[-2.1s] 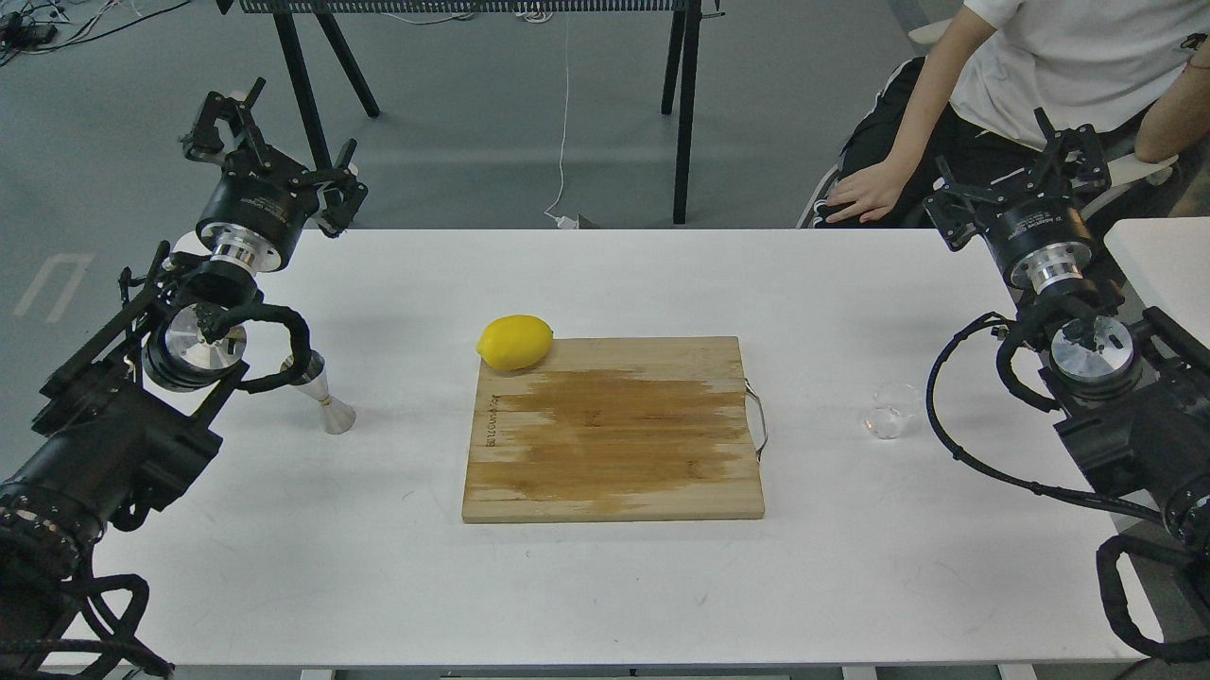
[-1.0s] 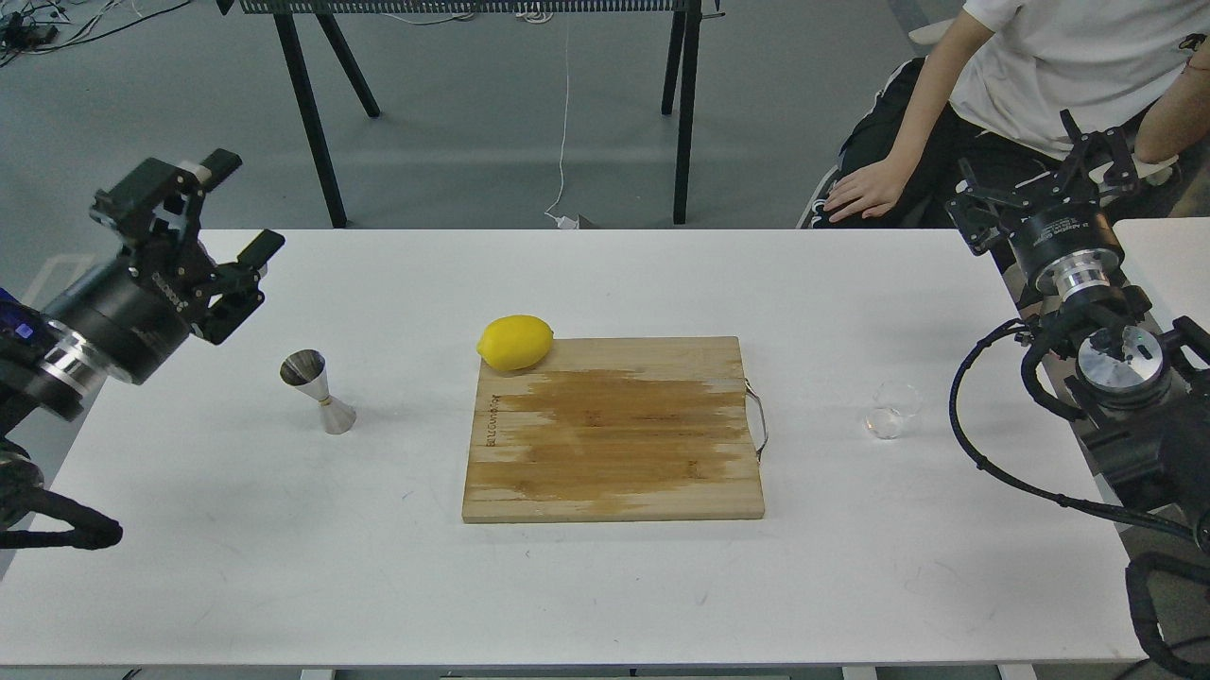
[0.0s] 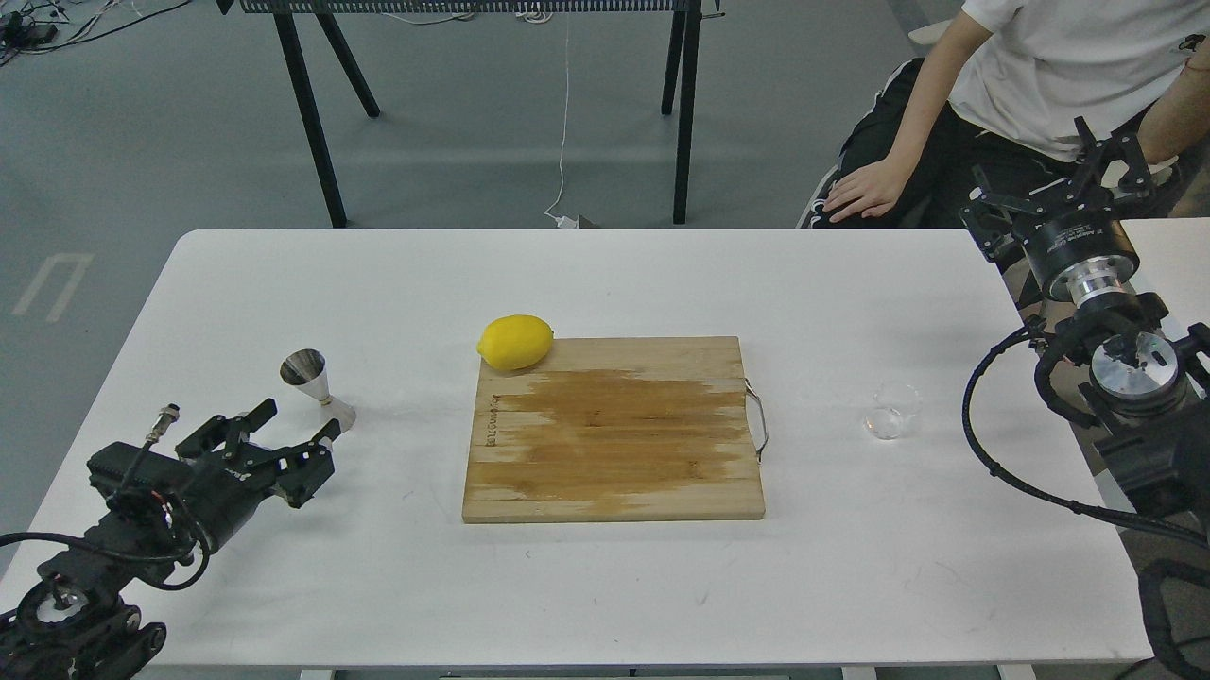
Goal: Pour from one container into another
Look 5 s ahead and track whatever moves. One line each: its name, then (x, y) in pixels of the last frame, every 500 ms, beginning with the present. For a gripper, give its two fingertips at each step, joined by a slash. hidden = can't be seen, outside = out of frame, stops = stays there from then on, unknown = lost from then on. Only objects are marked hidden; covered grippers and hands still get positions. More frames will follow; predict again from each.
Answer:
steel double-cone jigger: (318, 391) (318, 391) (318, 391) (321, 370) (402, 278) (585, 325) (589, 365) (590, 377) (588, 387) stops
robot's left gripper: (344, 426)/(287, 406) (349, 403)/(304, 391) (347, 385)/(323, 379) (345, 371)/(339, 369) (417, 286)/(413, 284) (623, 350)/(620, 347) (610, 381)/(604, 377) (616, 387)/(592, 372) (640, 402)/(597, 374) (604, 400)/(562, 370) (536, 418)/(492, 386)
robot's right gripper: (1079, 122)/(985, 165) (1084, 121)/(989, 164) (1086, 120)/(991, 163) (1101, 117)/(1004, 162) (1161, 111)/(1058, 158) (1204, 126)/(1096, 171) (1203, 128)/(1095, 172) outside/(1113, 162) stops

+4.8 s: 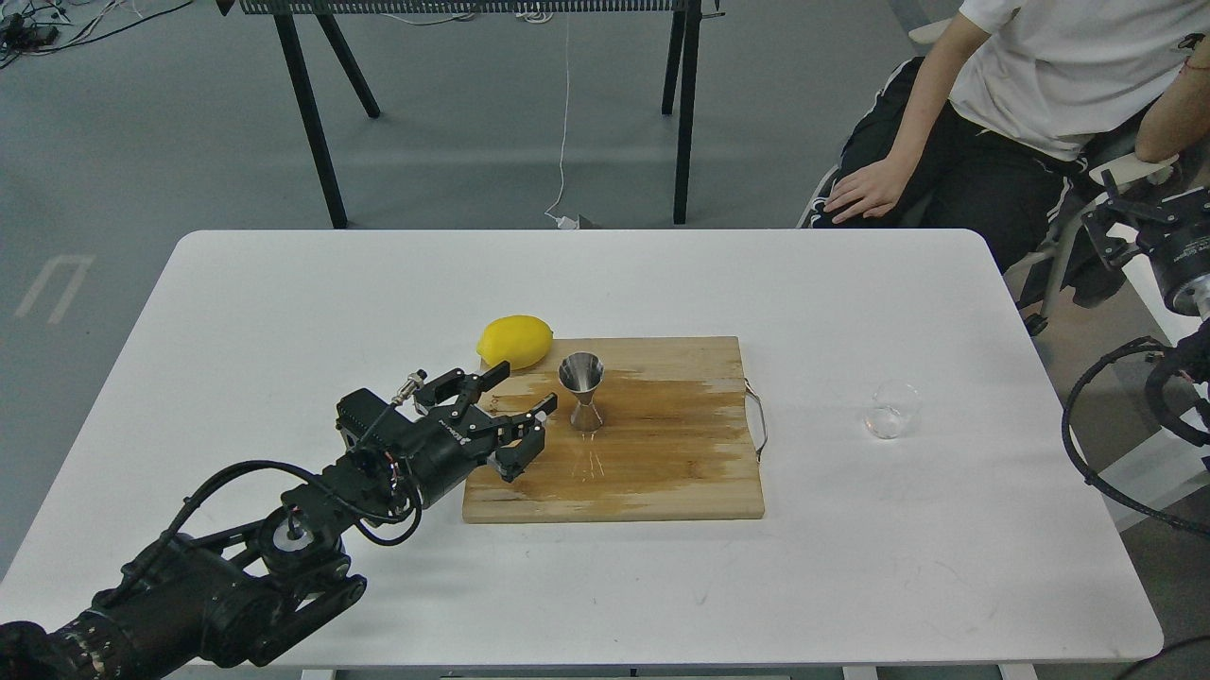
small clear glass cup: (890, 410) (890, 410) (890, 410) (890, 410) (890, 410) (890, 410) (879, 407) (875, 406) (884, 403) (884, 399) (843, 360)
robot's left gripper: (562, 400)/(518, 369) (485, 409)/(443, 375) (445, 239)/(410, 251) (180, 97)/(255, 164) (185, 128)/(281, 172) (150, 142)/(249, 185) (137, 137)/(236, 183) (108, 120)/(211, 169) stops
robot's right gripper: outside/(1116, 169) outside/(1114, 174) outside/(1146, 195) outside/(1133, 268) (1088, 377)/(999, 400) (997, 424)/(916, 443) (919, 426)/(850, 443) (915, 415)/(845, 428) (938, 408)/(871, 418) (907, 387)/(861, 395) (885, 381)/(856, 386)

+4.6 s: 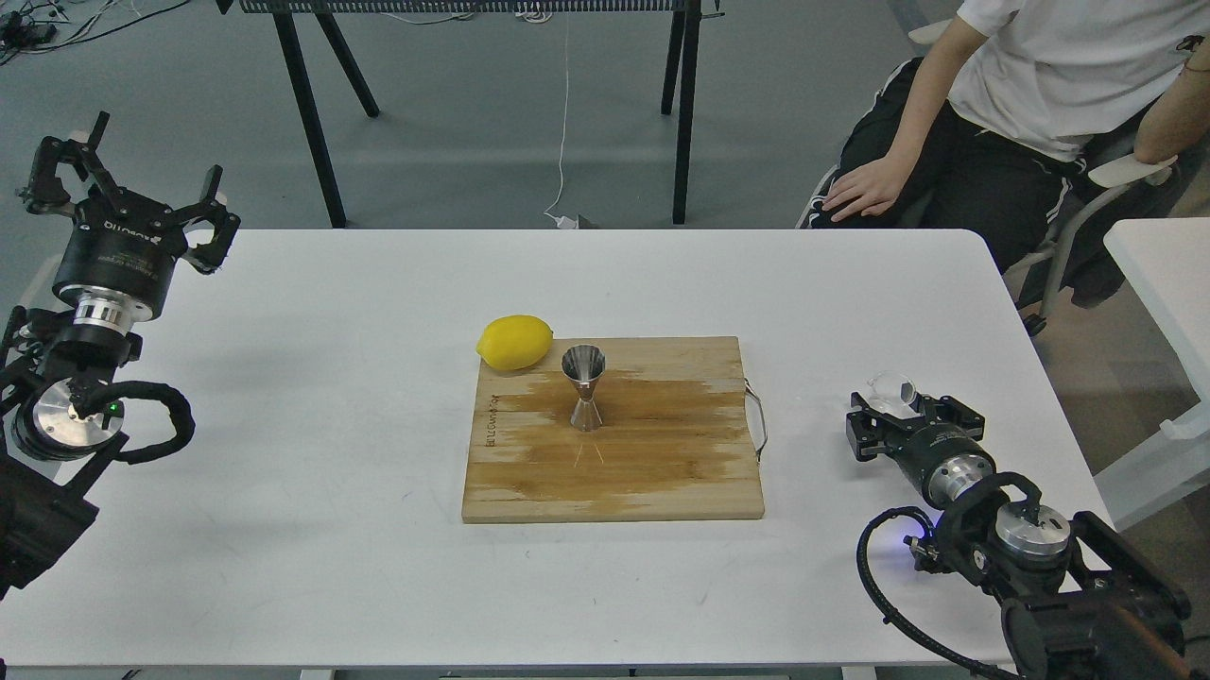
small clear glass cup: (883, 399) (832, 350) (776, 304) (645, 301) (612, 312) (599, 315) (598, 306) (592, 315) (577, 319) (572, 311) (582, 302)
robot's left gripper: (109, 120)/(212, 168) (103, 119)/(207, 167) (85, 113)/(192, 162) (77, 112)/(184, 161) stops
robot's right gripper: (904, 389)/(861, 396) (871, 366)/(843, 372) (776, 268)/(750, 289) (647, 272)/(633, 302) (609, 285)/(605, 315) (599, 281)/(598, 310) (597, 271)/(600, 299) (590, 280)/(598, 306) (572, 285)/(583, 309) (557, 283)/(571, 305) (565, 283)/(581, 303)

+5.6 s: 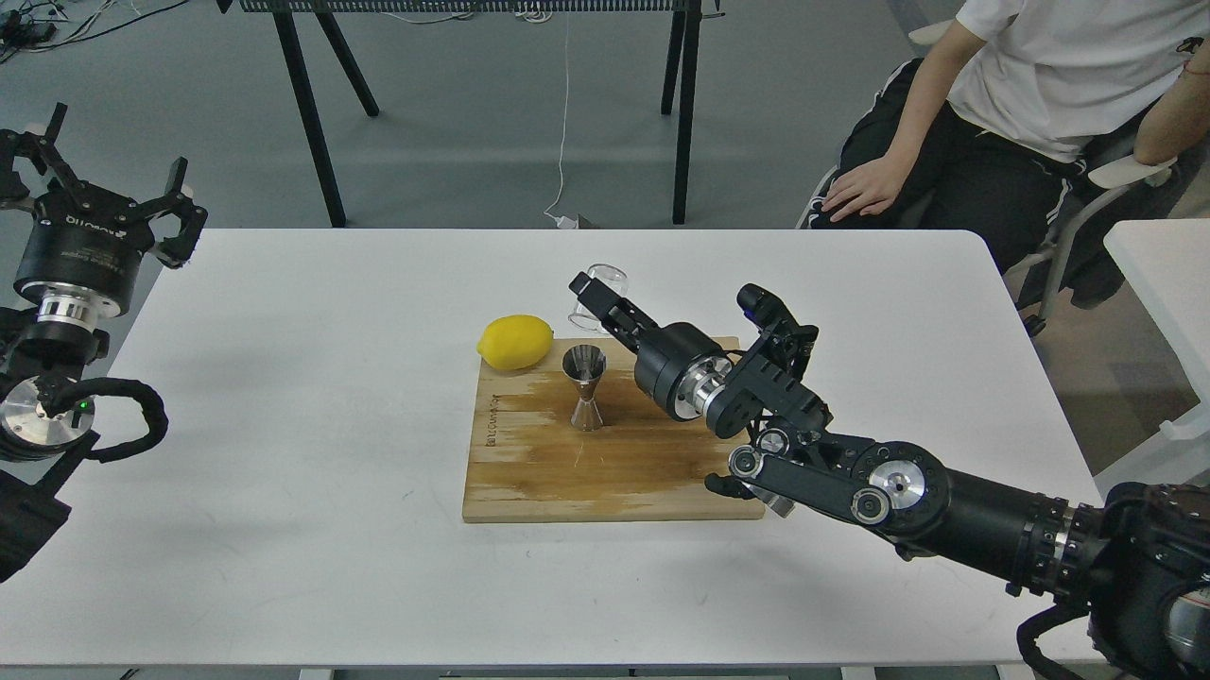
small clear glass cup: (597, 297) (682, 271) (851, 301) (896, 387) (882, 387) (870, 384) (866, 386) stops
robot's right gripper: (581, 282)/(599, 298) (675, 228)/(669, 258) (880, 296)/(851, 313) (900, 376)/(871, 384) (893, 374)/(854, 384) (883, 371)/(837, 383) (871, 366)/(836, 377) (881, 379)/(835, 392) (885, 373)/(832, 389) (895, 371)/(829, 389) (929, 214)/(851, 248)

